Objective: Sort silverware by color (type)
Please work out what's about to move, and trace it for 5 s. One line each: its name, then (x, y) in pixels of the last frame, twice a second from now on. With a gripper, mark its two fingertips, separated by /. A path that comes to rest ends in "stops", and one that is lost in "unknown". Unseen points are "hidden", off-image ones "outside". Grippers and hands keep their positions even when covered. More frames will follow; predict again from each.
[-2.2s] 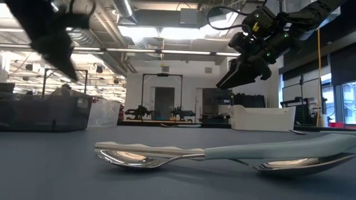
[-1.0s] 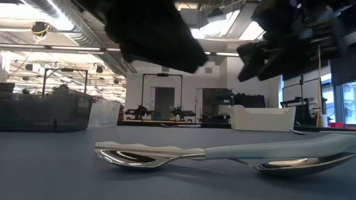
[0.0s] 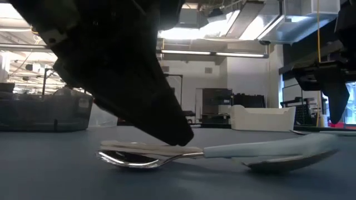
beige-handled spoon: (219, 154) (196, 150) (178, 147) (166, 129) (153, 86) (140, 48) (123, 44) (105, 72) (95, 83) (86, 93) hidden
blue-handled spoon: (217, 152) (191, 152) (173, 153) (162, 149) (150, 148) (149, 156) stops
robot's left gripper: (172, 151)/(179, 153) (164, 156)/(170, 161) (166, 159)/(167, 159) (170, 132)/(171, 132) (159, 94)/(161, 94) (145, 38)/(146, 38) (124, 42)/(125, 42) (89, 76)/(90, 78) (83, 87)/(83, 88) (90, 88)/(90, 89) (97, 93)/(97, 94)
robot's right gripper: outside/(340, 123) outside/(337, 122) outside/(336, 121) outside/(335, 119) outside/(331, 117) (324, 94)/(289, 87) (269, 99)/(251, 92) (247, 104)/(237, 97) (234, 99)/(228, 94) (230, 96)/(226, 92) (234, 100)/(229, 96)

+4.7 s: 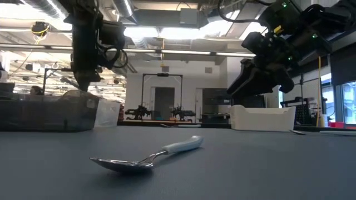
blue-handled spoon: (149, 156) (149, 156) (149, 156) (149, 156) (149, 156) (149, 156) (149, 156) (149, 156) (149, 156) (147, 153) (148, 125)
robot's left gripper: (85, 91)/(85, 91) (97, 93)/(97, 94) (97, 93)/(97, 94) (99, 92)/(100, 94) (122, 81)/(124, 82) (145, 80)/(147, 79) (165, 82)/(166, 80) (175, 73)/(179, 63) (176, 122)/(187, 123) (166, 160)/(173, 169) (168, 160)/(168, 162)
robot's right gripper: (231, 97)/(227, 93) (235, 101)/(230, 97) (235, 101)/(230, 97) (233, 99)/(228, 95) (230, 93)/(225, 90) (239, 85)/(227, 84) (275, 66)/(252, 69) (346, 11)/(297, 28) outside/(347, 12) outside/(333, 49) outside/(324, 48)

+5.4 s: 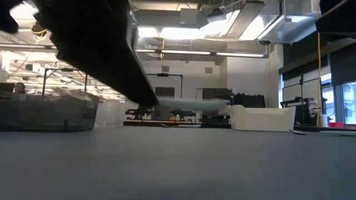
blue-handled spoon: (149, 102) (99, 57) (70, 57) (64, 67) (63, 84) hidden hidden hidden hidden hidden hidden
robot's left gripper: (155, 102)/(155, 103) (111, 54)/(109, 56) (80, 57)/(78, 57) (71, 66)/(70, 67) (67, 84)/(66, 85) (64, 96)/(63, 98) (64, 94)/(63, 98) (81, 77)/(80, 79) (82, 59)/(80, 55) (102, 47)/(104, 42) (117, 59)/(120, 55)
robot's right gripper: outside/(323, 27) (277, 40)/(260, 50) (220, 65)/(219, 69) (202, 72)/(207, 75) (199, 70)/(204, 74) (199, 71)/(204, 75) (194, 75)/(201, 76) (185, 75)/(191, 75) (188, 105)/(192, 103) (184, 115)/(188, 113) (181, 124)/(182, 124)

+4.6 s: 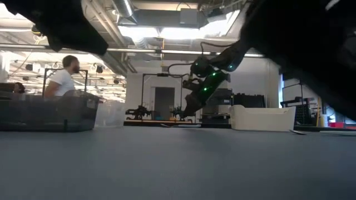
blue-handled spoon: (181, 126) (181, 126) (181, 126) (181, 126) (183, 123) (186, 117) (190, 121) (192, 129) stops
robot's left gripper: (106, 51)/(108, 47) (118, 59)/(121, 54) (119, 58)/(122, 54) (119, 58)/(123, 54) (121, 60)/(125, 56) (123, 58)/(127, 57) (126, 63)/(130, 62) (129, 70)/(133, 70) (130, 72)/(134, 70) (133, 80)/(137, 79) (144, 90)/(148, 90)
robot's right gripper: (183, 116)/(186, 115) (182, 124)/(183, 124) (185, 126)/(186, 125) (186, 127)/(187, 127) (187, 127)/(187, 127) (189, 113)/(189, 113) (193, 117)/(193, 117) (188, 125)/(187, 124) (197, 119)/(195, 116) (198, 124)/(196, 124) (199, 132)/(197, 131)

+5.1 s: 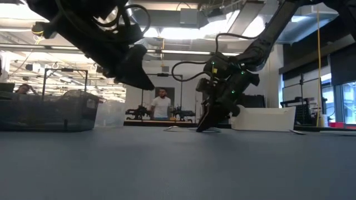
blue-handled spoon: (192, 129) (208, 120) (209, 96) (207, 76) (206, 58) (200, 59) (196, 56) (159, 53) (122, 50) (85, 47) hidden
robot's left gripper: (149, 88)/(153, 88) (158, 78)/(161, 80) (176, 52)/(177, 49) (177, 47)/(178, 47) (174, 49)/(175, 54) (182, 38)/(183, 40) (183, 35)/(184, 36) (179, 35)/(179, 35) (141, 22)/(141, 22) (89, 25)/(89, 25) (42, 64)/(42, 64)
robot's right gripper: (200, 133)/(198, 132) (215, 125)/(215, 125) (217, 95)/(216, 96) (214, 77)/(213, 77) (212, 64)/(212, 65) (204, 67)/(203, 67) (201, 64)/(200, 64) (212, 52)/(206, 55) (233, 47)/(226, 49) (235, 47)/(227, 49) (225, 54)/(217, 56)

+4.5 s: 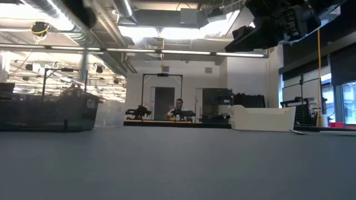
beige-handled spoon: hidden hidden hidden hidden hidden hidden hidden hidden (67, 62) (110, 54) (102, 73)
robot's left gripper: (89, 25)/(89, 25) (42, 64)/(42, 64) (50, 64)/(50, 66) (10, 35)/(10, 26) outside outside outside outside (110, 48)/(110, 48) (122, 50)/(122, 51) (114, 72)/(114, 73)
robot's right gripper: (235, 47)/(227, 49) (225, 54)/(217, 56) (224, 56)/(216, 57) (223, 55)/(216, 57) (223, 55)/(216, 57) (229, 63)/(221, 64) (232, 61)/(223, 63) (232, 61)/(223, 63) (233, 63)/(224, 65) (232, 70)/(225, 73) (231, 69)/(224, 72)

